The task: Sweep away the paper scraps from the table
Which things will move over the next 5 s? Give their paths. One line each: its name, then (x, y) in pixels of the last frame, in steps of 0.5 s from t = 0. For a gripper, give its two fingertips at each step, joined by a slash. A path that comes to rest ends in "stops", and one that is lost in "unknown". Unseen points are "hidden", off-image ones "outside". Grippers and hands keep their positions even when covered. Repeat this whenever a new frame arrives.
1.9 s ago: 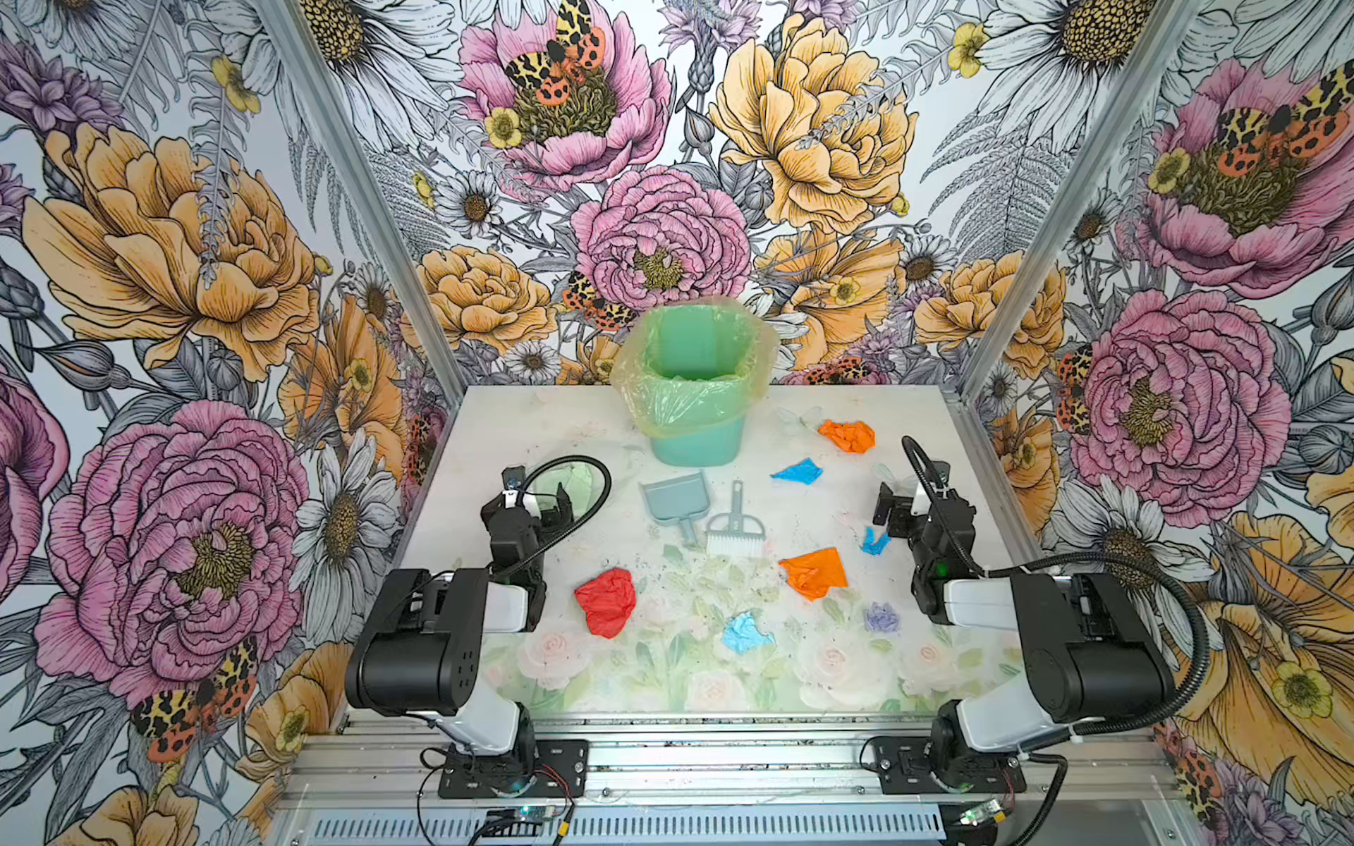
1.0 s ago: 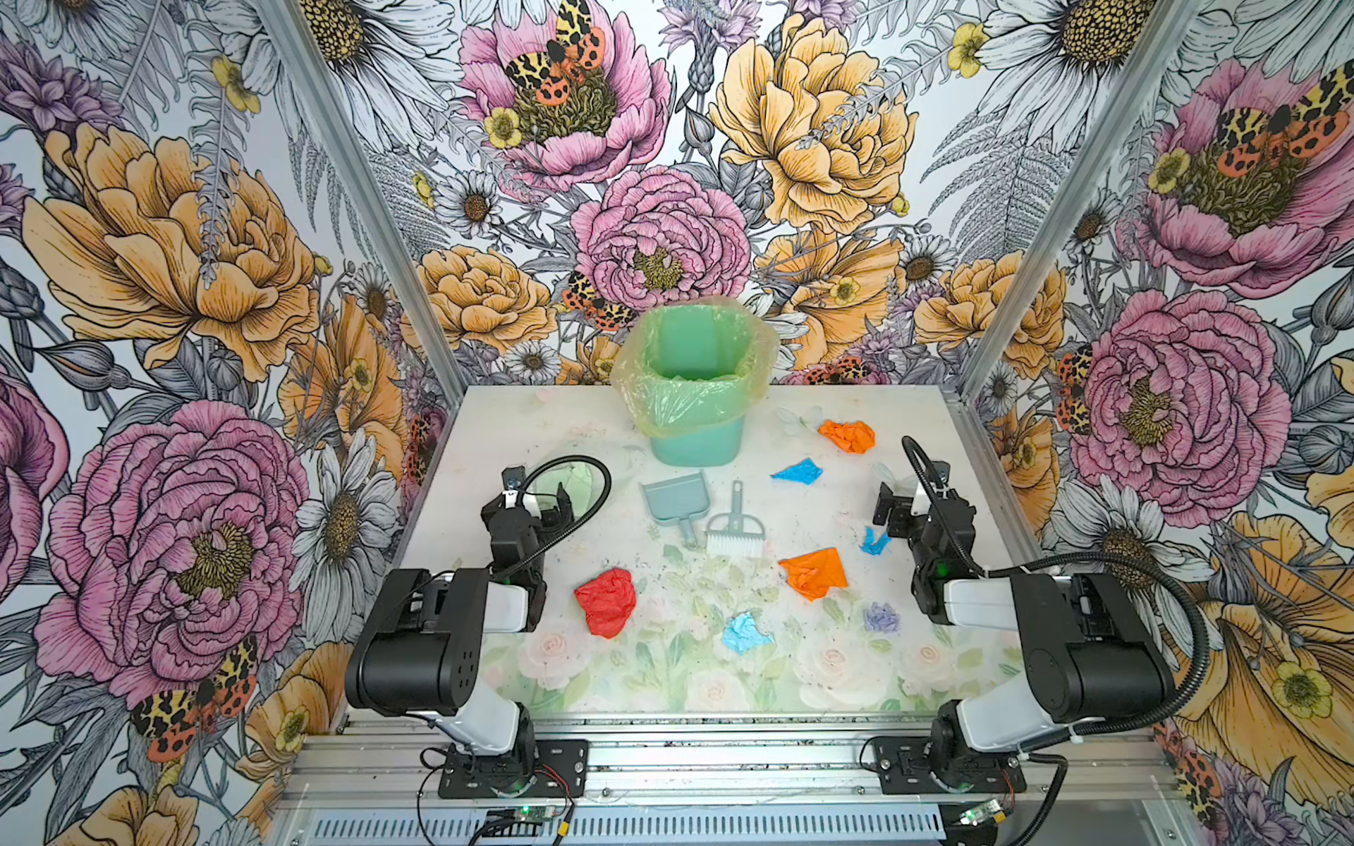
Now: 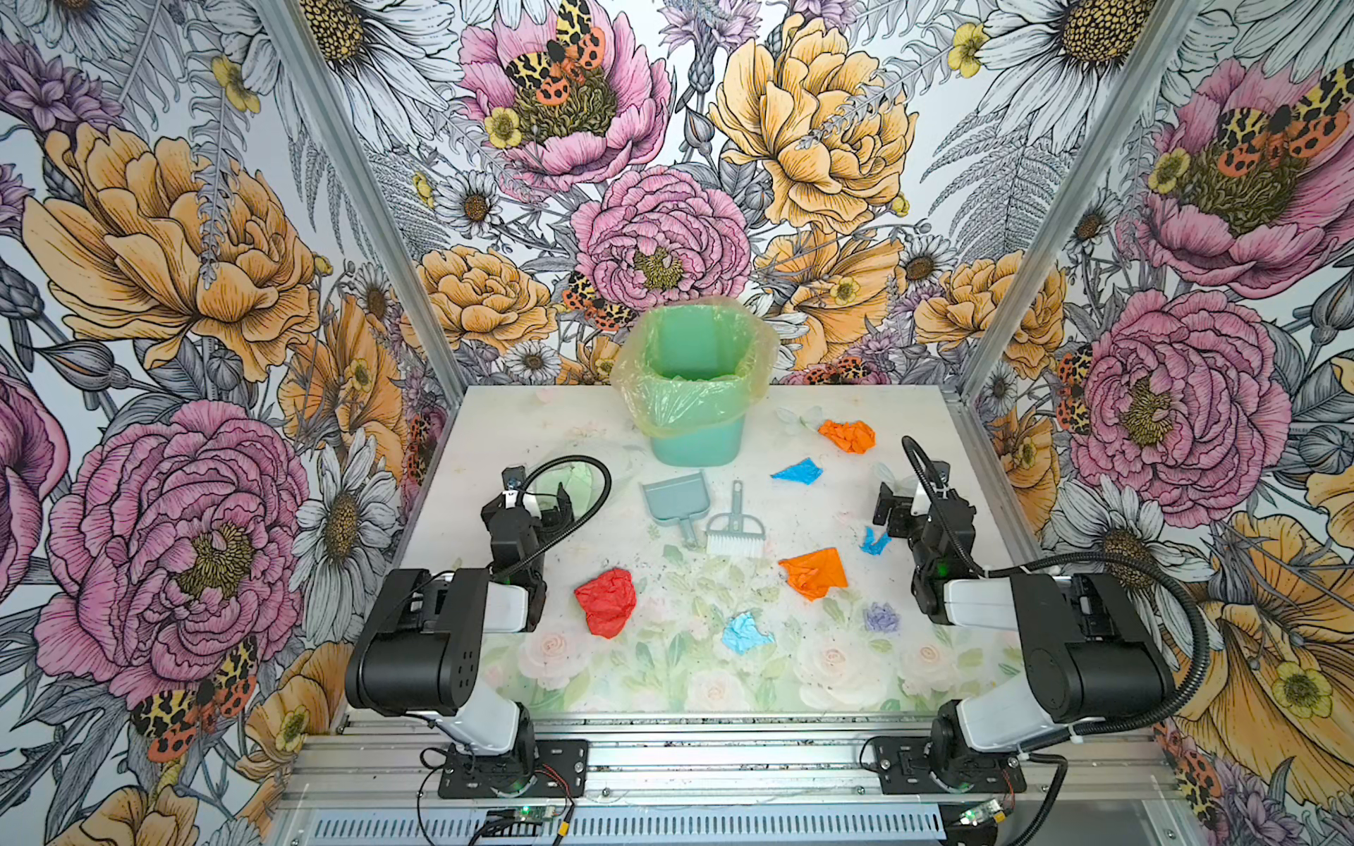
left gripper: (506, 493)/(561, 486) (534, 477)/(591, 478) (563, 461)/(622, 470) (584, 484)/(641, 489) (616, 493)/(671, 499) (664, 508)/(717, 512) (696, 508)/(749, 512) (715, 510)/(768, 514) (724, 514)/(776, 518) (724, 520)/(770, 525) (725, 524)/(761, 528)
right gripper: (882, 484)/(933, 486) (883, 477)/(934, 478) (884, 470)/(935, 470) (874, 465)/(920, 459) (857, 470)/(897, 455) (844, 476)/(878, 459) (838, 478)/(870, 461) (834, 480)/(863, 463) stops

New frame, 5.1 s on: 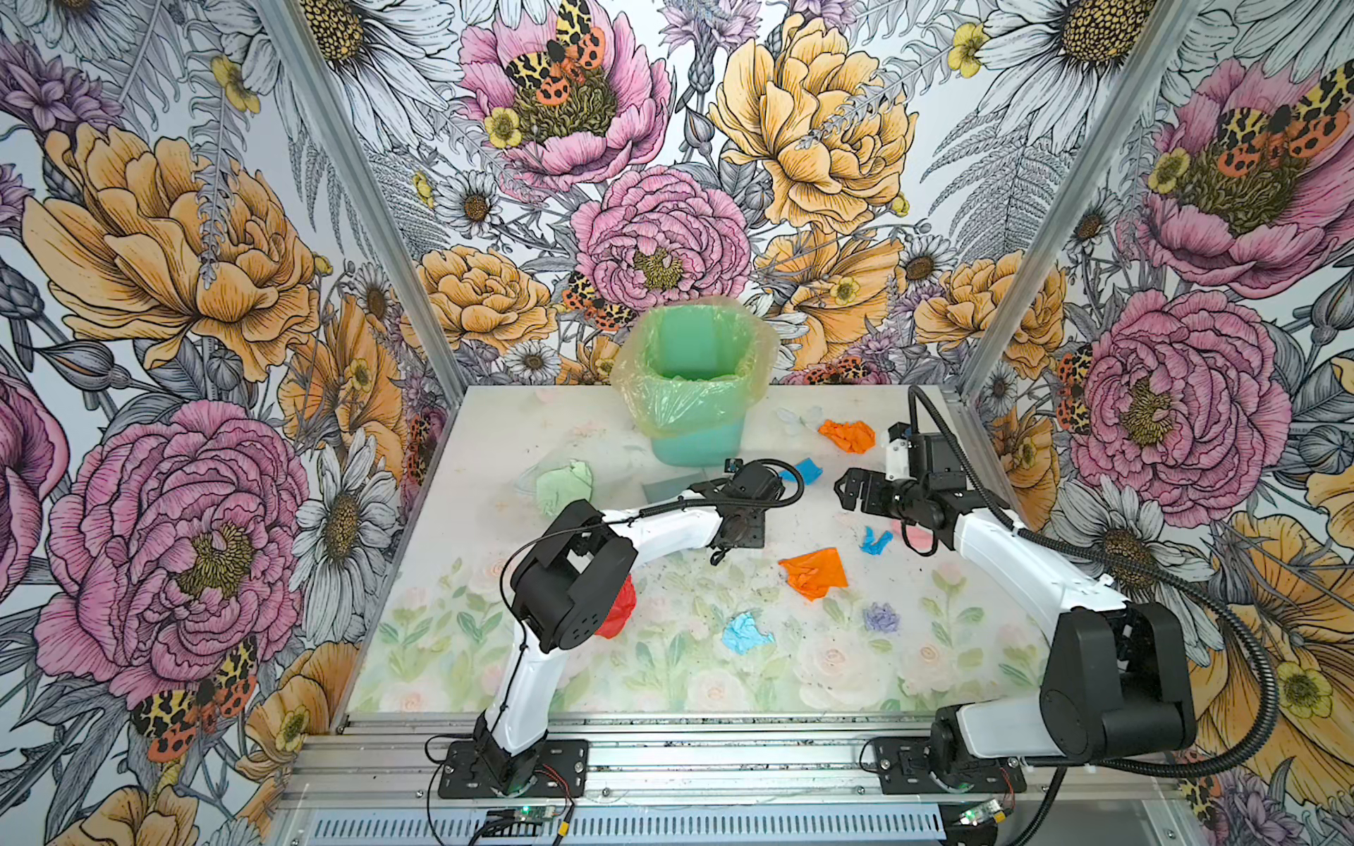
left gripper: (726, 525)/(759, 529) (727, 525)/(759, 528) (728, 525)/(758, 527) (730, 525)/(757, 527) (732, 525)/(754, 527) (732, 525)/(751, 527) (732, 525)/(751, 528) (734, 527)/(751, 533) (735, 524)/(751, 531) (740, 515)/(755, 521) (758, 525)/(772, 521)
right gripper: (834, 489)/(863, 470) (834, 490)/(862, 471) (834, 491)/(861, 472) (832, 491)/(859, 472) (831, 491)/(859, 472) (831, 491)/(859, 472) (829, 491)/(854, 471) (828, 494)/(844, 471) (828, 503)/(837, 480) (824, 514)/(816, 498) (816, 522)/(811, 503)

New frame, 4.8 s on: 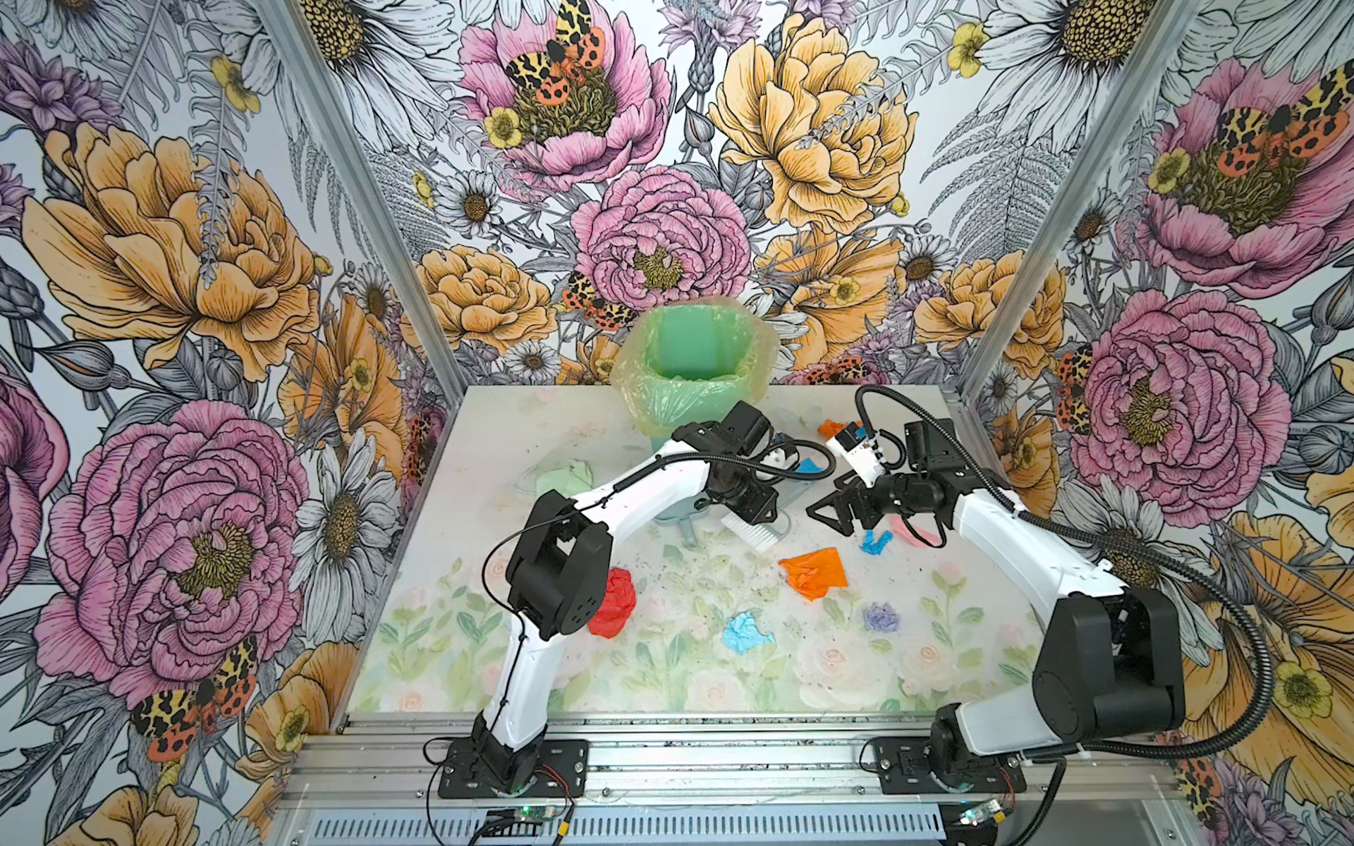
left gripper: (753, 520)/(768, 518) (767, 533)/(781, 528) stops
right gripper: (819, 522)/(808, 508) (809, 521)/(816, 495) (799, 523)/(809, 495) stops

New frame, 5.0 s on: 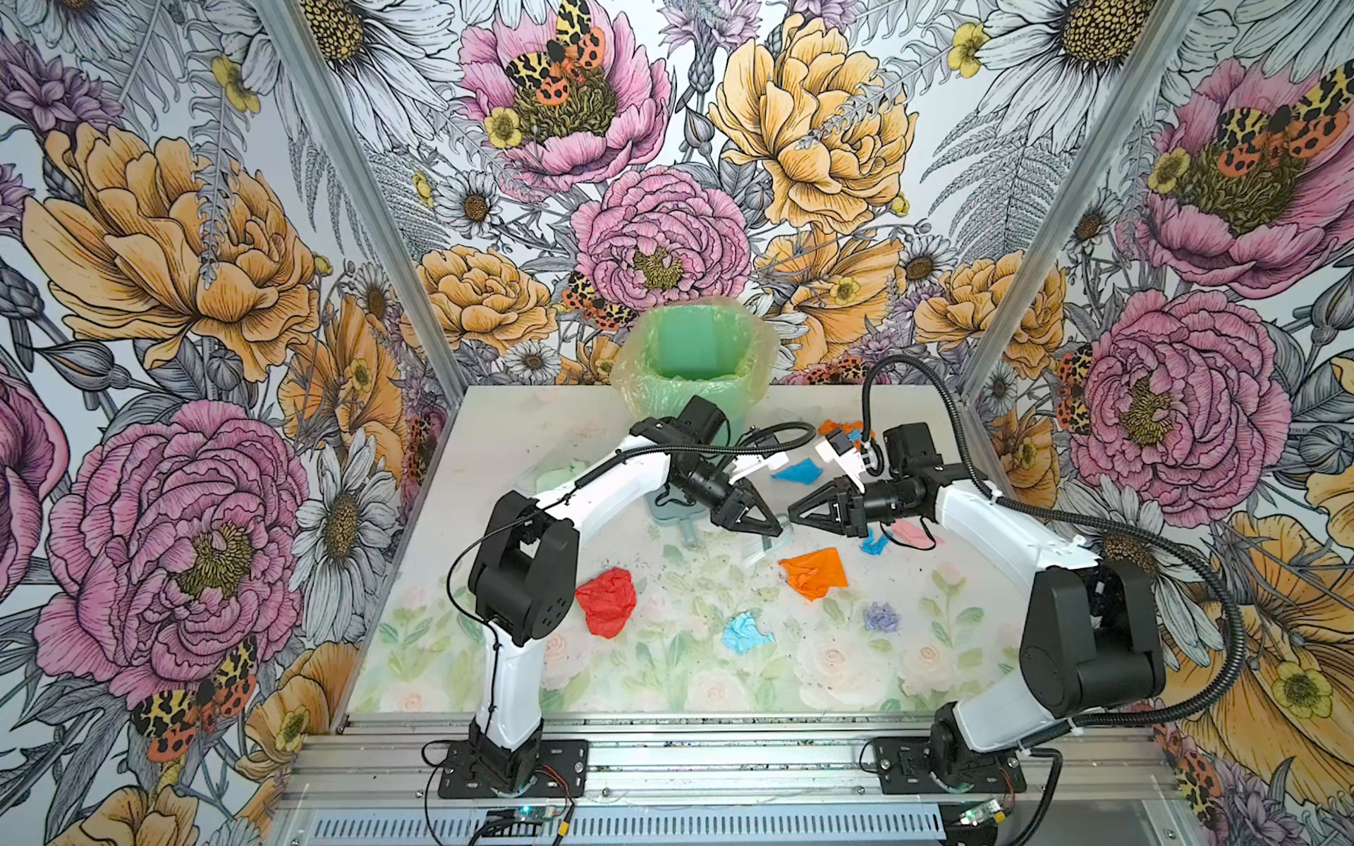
small grey hand brush: (770, 535) (772, 533) (776, 530) (801, 502) (826, 472) stops
left gripper: (772, 537)/(783, 529) (759, 537)/(771, 528) (743, 537)/(758, 525) (693, 524)/(727, 516) (667, 517)/(708, 517) (670, 524)/(713, 523) (679, 533)/(721, 531) (681, 535)/(721, 533) (683, 535)/(712, 533) (683, 534)/(703, 532) (683, 532)/(697, 529)
right gripper: (789, 520)/(789, 510) (790, 519)/(790, 510) (792, 518)/(792, 509) (814, 494)/(815, 486) (839, 469)/(843, 460) (852, 467)/(856, 459) stops

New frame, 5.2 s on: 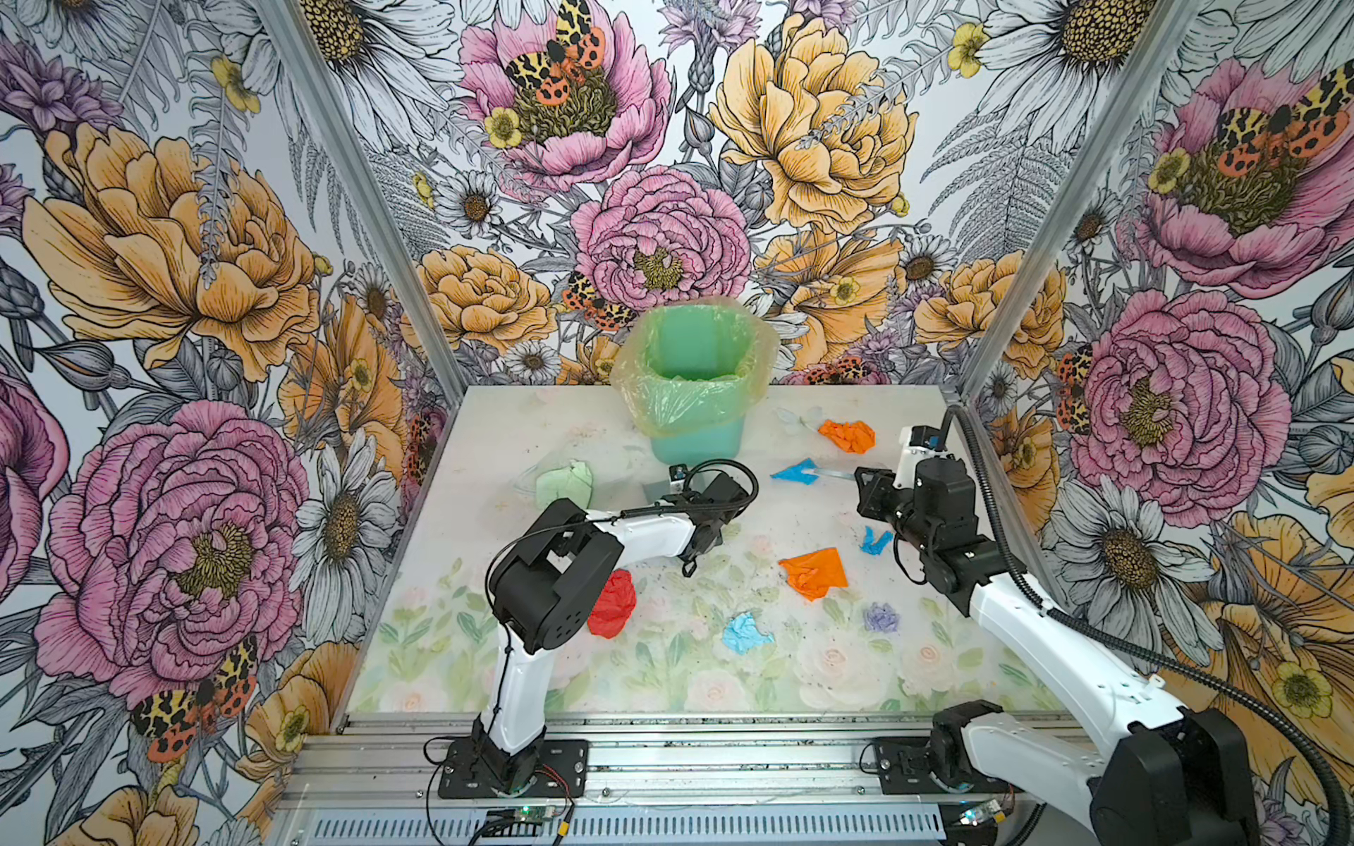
small grey hand brush: (834, 474) (821, 472) (803, 460) (756, 457) (681, 469) (625, 478) (585, 476) (571, 475) stops
grey-blue dustpan: (677, 503) (677, 503) (675, 503) (648, 510) (593, 522) (564, 527) stops
left gripper: (683, 531)/(696, 529) (683, 531)/(695, 529) (680, 531)/(693, 529) (649, 537)/(662, 536) (590, 551)/(603, 550) (559, 557)/(572, 557) stops
right gripper: (855, 476)/(859, 467) (842, 476)/(846, 467) (824, 462)/(828, 454) (776, 458)/(780, 450) (699, 468)/(704, 459) (644, 474)/(647, 465) (609, 475)/(611, 467) (598, 480)/(600, 471) (595, 477)/(597, 469) (589, 474)/(591, 466) (583, 484)/(586, 475)

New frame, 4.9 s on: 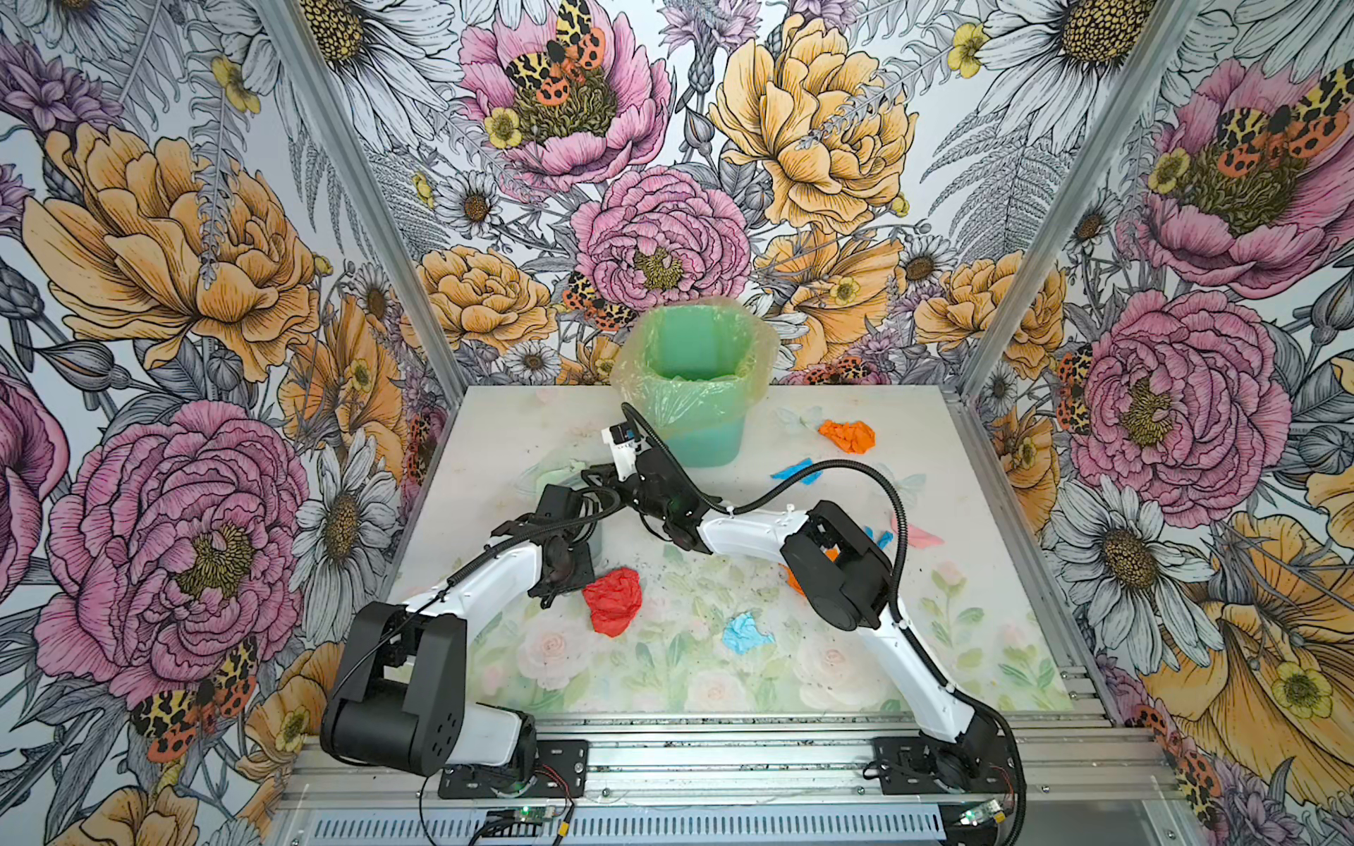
small grey hand brush: (559, 474) (567, 489) (571, 495) (566, 479) (562, 469) (573, 499) (583, 524) (590, 499) (606, 489) (643, 496) (690, 514)
grey-blue dustpan: (569, 529) (567, 527) (567, 527) (567, 527) (567, 526) (566, 525) (565, 525) (563, 521) (557, 510) (552, 474) (563, 429)
light green crumpled paper: (563, 491) (565, 495) (567, 505) (567, 505) (567, 506) (566, 510) (565, 514) (563, 510) (559, 500) (557, 462) (569, 415)
left gripper: (565, 558)/(578, 558) (563, 556)/(575, 556) (563, 556)/(575, 556) (563, 556)/(575, 556) (563, 556)/(575, 556) (562, 555)/(574, 555) (561, 554)/(573, 554) (559, 550)/(571, 550) (551, 540)/(563, 540) (546, 504)/(559, 504) (556, 457)/(569, 457)
right gripper: (582, 478)/(584, 470) (586, 499)/(590, 491) (590, 505)/(595, 497) (586, 485)/(590, 477) (583, 471)/(587, 462) (593, 497)/(594, 489) (602, 520)/(602, 511) (609, 489)/(609, 481) (627, 477)/(627, 468) (654, 488)/(654, 479) (700, 505)/(700, 497)

